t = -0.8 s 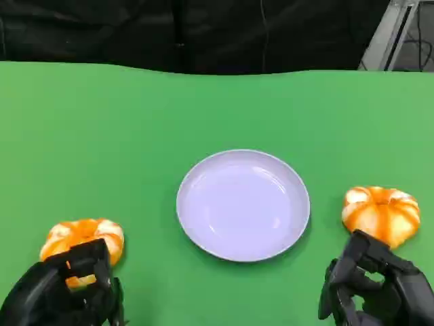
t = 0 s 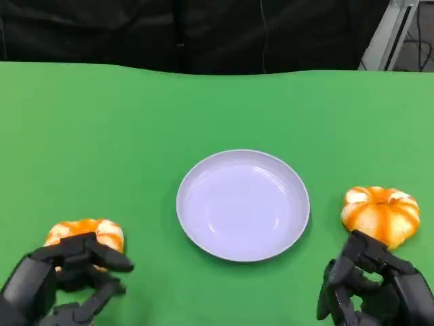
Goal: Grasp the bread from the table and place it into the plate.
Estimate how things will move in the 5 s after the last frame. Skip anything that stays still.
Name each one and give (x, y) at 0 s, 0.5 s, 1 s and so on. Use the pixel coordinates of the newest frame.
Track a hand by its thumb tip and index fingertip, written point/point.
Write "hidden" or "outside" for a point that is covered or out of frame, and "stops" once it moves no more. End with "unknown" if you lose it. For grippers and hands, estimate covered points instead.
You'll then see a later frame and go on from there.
orange striped bread bun: (83, 252) (83, 252) (83, 252) (83, 251) (85, 249) (88, 242) (92, 235) (137, 204) (187, 182) (227, 180) (242, 189)
left robot hand: (118, 285)/(132, 267) (109, 262)/(102, 246) (99, 240)/(73, 224) (92, 223)/(50, 210) (96, 224)/(58, 222) (96, 219)/(61, 220) (95, 213)/(62, 215) (138, 181)/(105, 180) (188, 158)/(154, 155) (230, 156)/(198, 156) (246, 167)/(213, 166)

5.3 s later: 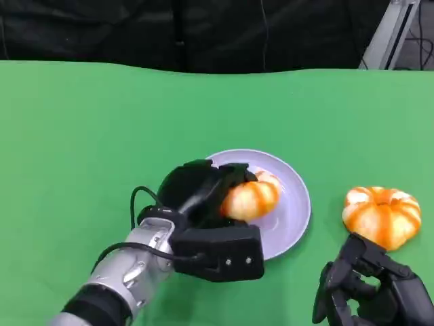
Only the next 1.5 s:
orange striped bread bun: (246, 196) (250, 209) (255, 222) (256, 225)
left robot hand: (252, 176)/(218, 173) (245, 189)/(227, 150) (237, 201)/(235, 126) (184, 230)/(199, 199)

